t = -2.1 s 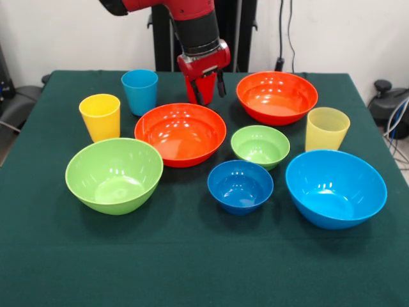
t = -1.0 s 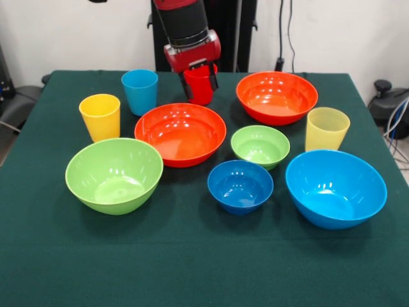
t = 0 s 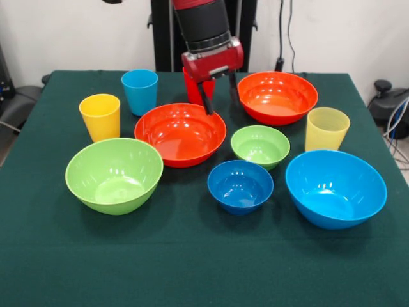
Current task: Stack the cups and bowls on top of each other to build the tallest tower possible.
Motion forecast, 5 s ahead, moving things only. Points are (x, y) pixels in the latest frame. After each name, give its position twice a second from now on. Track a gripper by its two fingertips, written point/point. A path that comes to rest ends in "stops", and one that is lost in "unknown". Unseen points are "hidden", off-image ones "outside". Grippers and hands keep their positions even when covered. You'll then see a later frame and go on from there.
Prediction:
large blue bowl: (336, 189) (336, 189) (336, 189) (336, 189) (336, 189) (336, 189) (336, 189) (336, 189) (336, 189) (342, 188) (350, 187)
robot gripper: (210, 114)/(236, 104) (221, 134)/(250, 124) (229, 160)/(260, 151) (236, 179)/(269, 172) (238, 192)/(270, 183) (249, 200)/(279, 190) (253, 201)/(286, 190) (259, 198)/(294, 185) (272, 193)/(306, 179) (288, 183)/(318, 169) (297, 178)/(326, 163)

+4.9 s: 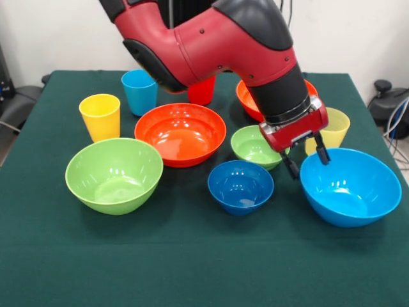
large blue bowl: (350, 187) (349, 186) (342, 178) (337, 174) (339, 169) (346, 159) (343, 161) (316, 161) (270, 156) (268, 152) (269, 139)
small dark blue bowl: (240, 187) (240, 187) (240, 187) (240, 187) (240, 187) (240, 187) (240, 187) (237, 187) (224, 190) stops
pale yellow cup: (326, 132) (326, 132) (326, 132) (325, 132) (320, 130) (316, 128) stops
robot gripper: (297, 178)/(327, 163) (298, 177)/(326, 162) (295, 176)/(322, 161) (290, 174)/(318, 162) (289, 171)/(307, 165) (297, 173)/(308, 166) (294, 171)/(304, 165) (267, 166)/(277, 161) (217, 160)/(229, 155) (215, 154)/(228, 149) (218, 134)/(231, 128)

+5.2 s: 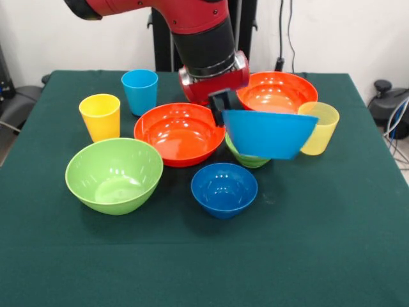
large blue bowl: (269, 134) (238, 83) (230, 75) (233, 83) (232, 95) (223, 111) (217, 132) (224, 162) (232, 175) (237, 177) (242, 159)
small dark blue bowl: (224, 190) (224, 190) (224, 190) (224, 190) (224, 190) (224, 190) (224, 190) (225, 189) (229, 193) (233, 194) (235, 186)
robot gripper: (219, 126)/(232, 120) (192, 73)/(204, 68) (185, 66)/(197, 62) (187, 73)/(199, 69) (186, 83)/(199, 79) (178, 96)/(190, 93) (172, 114)/(185, 113) (176, 151)/(189, 149) (182, 168)/(196, 164) (188, 167)/(202, 164) (196, 146)/(208, 143)

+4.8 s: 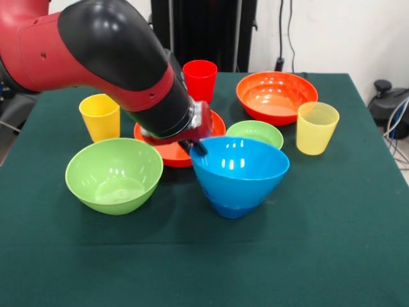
large blue bowl: (239, 171) (247, 139) (253, 140) (254, 141) (252, 141) (247, 148) (243, 165) (243, 171) (250, 169) (256, 157) (255, 148)
small dark blue bowl: (233, 191) (238, 178) (240, 173) (239, 172) (233, 172) (225, 180) (208, 197) (201, 204) stops
small green bowl: (254, 143) (261, 125) (266, 111) (267, 108) stops
shallow orange bowl: (277, 98) (281, 91) (286, 80) (288, 77) stops
shallow orange bowl: (180, 135) (177, 134) (173, 132) (172, 130) (171, 133) (166, 140) (163, 135) stops
large green bowl: (114, 176) (114, 176) (114, 176) (114, 177) (110, 180) (99, 185) stops
robot gripper: (192, 157)/(205, 154) (201, 130)/(213, 126) (210, 131)/(221, 128) (212, 132)/(224, 129) (208, 141)/(220, 138) (203, 157)/(215, 154) (196, 170)/(208, 166) (195, 173)/(207, 170) (200, 170)/(212, 166) (206, 159)/(218, 155) (205, 151)/(216, 146)

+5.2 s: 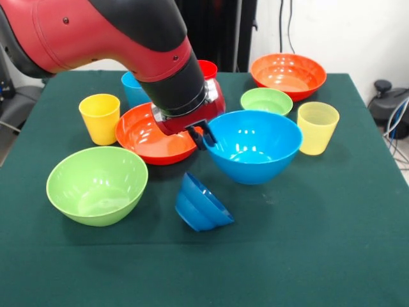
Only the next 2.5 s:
large blue bowl: (252, 146) (239, 150) (224, 153) (210, 159) (197, 175) (195, 188)
small dark blue bowl: (201, 204) (201, 204) (201, 204) (197, 205) (191, 224) (190, 234)
robot gripper: (202, 150)/(213, 145) (190, 153)/(202, 148) (176, 156)/(187, 150) (160, 161)/(172, 156) (146, 176)/(157, 171) (140, 185)/(152, 180)

